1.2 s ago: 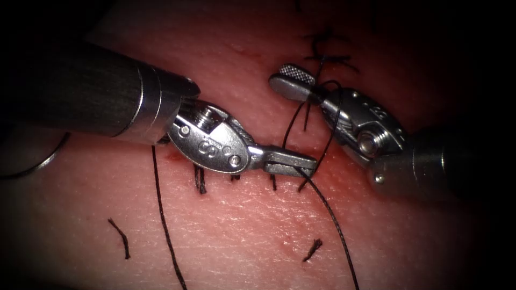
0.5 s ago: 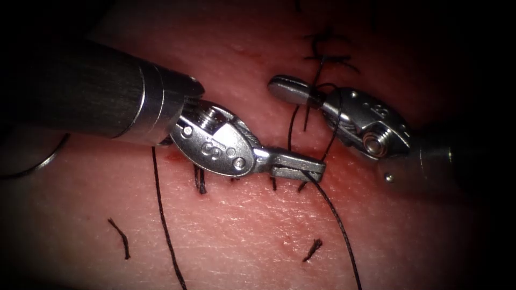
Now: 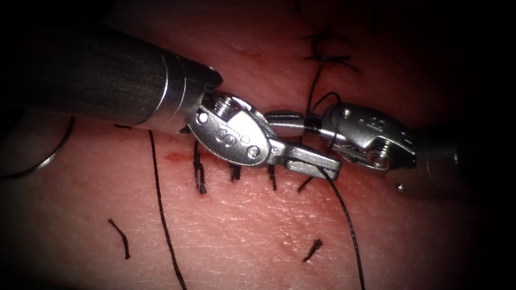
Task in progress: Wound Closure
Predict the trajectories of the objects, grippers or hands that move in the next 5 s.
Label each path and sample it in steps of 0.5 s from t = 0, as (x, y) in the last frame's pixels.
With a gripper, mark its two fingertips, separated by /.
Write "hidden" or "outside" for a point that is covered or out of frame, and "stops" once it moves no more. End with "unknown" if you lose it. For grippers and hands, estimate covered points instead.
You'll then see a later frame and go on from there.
black suture thread: (324, 171) (322, 165) (310, 163) (299, 162) (297, 169) (296, 173) (302, 178) (317, 177) (329, 165) (335, 156) (335, 153)
left gripper: (340, 165)/(336, 176) (331, 141)/(327, 154) (311, 128)/(308, 139) (293, 123)/(289, 133) (284, 151)/(280, 161) (292, 165)/(287, 177) (308, 174)/(303, 186) (326, 169)/(323, 181) (330, 147)/(329, 159) (338, 137)/(337, 147) (335, 133)/(335, 143)
right gripper: (260, 124)/(260, 116) (260, 155)/(261, 148) (270, 173)/(269, 165) (278, 177)/(275, 169) (275, 135)/(275, 127) (264, 137)/(267, 120) (258, 144)/(268, 113) (273, 135)/(288, 108) (294, 117)/(310, 97) (300, 109)/(318, 94) (290, 100)/(310, 87)

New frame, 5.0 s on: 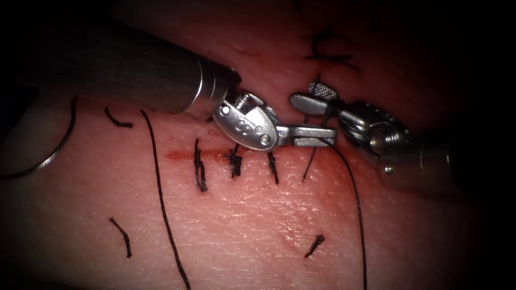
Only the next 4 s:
black suture thread: (335, 153) (330, 160) (327, 162) (327, 157) (328, 146) (328, 142) (331, 145) (335, 143) (331, 141)
left gripper: (335, 133)/(335, 143) (328, 141)/(327, 151) (315, 116)/(314, 126) (312, 75)/(311, 86) (320, 27)/(319, 34) (319, 0)/(318, 2) outside outside outside
right gripper: (290, 100)/(310, 87) (308, 85)/(316, 78) (310, 106)/(315, 101) (305, 140)/(309, 135) (297, 173)/(301, 168) (293, 195)/(297, 190) (290, 214)/(293, 209) (292, 208)/(295, 203) (290, 208)/(292, 203)

